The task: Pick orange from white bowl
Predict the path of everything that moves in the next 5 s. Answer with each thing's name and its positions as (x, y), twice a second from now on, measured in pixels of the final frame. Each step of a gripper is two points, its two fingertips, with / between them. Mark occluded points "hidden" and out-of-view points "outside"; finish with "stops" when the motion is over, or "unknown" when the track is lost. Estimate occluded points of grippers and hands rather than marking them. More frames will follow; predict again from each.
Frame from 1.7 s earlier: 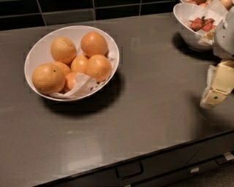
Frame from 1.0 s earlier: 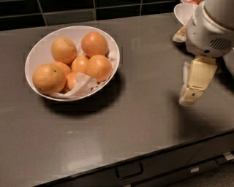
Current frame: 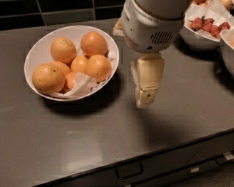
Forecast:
robot gripper: (142, 106)/(114, 33) (122, 99)/(91, 27) (107, 95)/(73, 27) (94, 91)/(57, 30) (81, 88)/(41, 33) (73, 88)/(35, 37) (67, 87)/(36, 49) (61, 86)/(40, 60) (57, 85)/(40, 63) (55, 87)/(35, 64) (52, 88)/(30, 63)

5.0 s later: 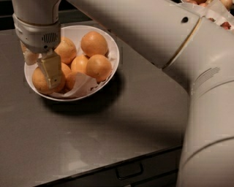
robot gripper: (52, 88)/(30, 63) (53, 89)/(31, 65) (54, 90)/(32, 66) (54, 91)/(33, 68) (54, 91)/(33, 69) (54, 92)/(34, 70) (55, 93)/(35, 71) (56, 94)/(36, 72) (56, 94)/(37, 73) (56, 94)/(36, 73) (55, 93)/(35, 71)

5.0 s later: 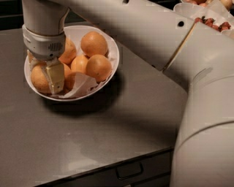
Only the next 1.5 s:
large orange: (47, 78) (43, 73) (39, 68) (37, 65)
robot gripper: (55, 93)/(35, 71) (52, 90)/(31, 66) (49, 86)/(27, 60) (48, 84)/(24, 57)

